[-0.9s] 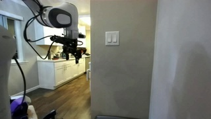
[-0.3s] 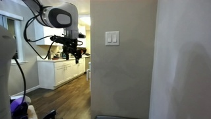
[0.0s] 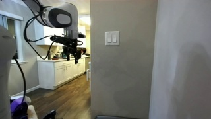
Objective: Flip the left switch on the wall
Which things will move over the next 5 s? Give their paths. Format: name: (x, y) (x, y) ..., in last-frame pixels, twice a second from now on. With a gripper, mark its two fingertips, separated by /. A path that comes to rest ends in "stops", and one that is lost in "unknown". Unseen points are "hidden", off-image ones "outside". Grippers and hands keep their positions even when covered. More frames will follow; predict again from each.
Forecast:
gripper: (76, 64)/(69, 61) (79, 62)/(76, 61) (93, 59)/(93, 59) (103, 53)/(103, 53) (108, 48)/(108, 48) (111, 46)/(111, 47) (112, 44)/(112, 44) (111, 42)/(111, 42) stops

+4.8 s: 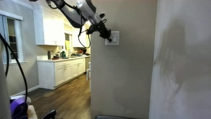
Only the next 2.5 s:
gripper: (111, 41)/(111, 41) (109, 41)/(109, 41) (108, 41)/(108, 41) (107, 45)/(107, 45) (105, 49)/(105, 49) (105, 50)/(104, 50)

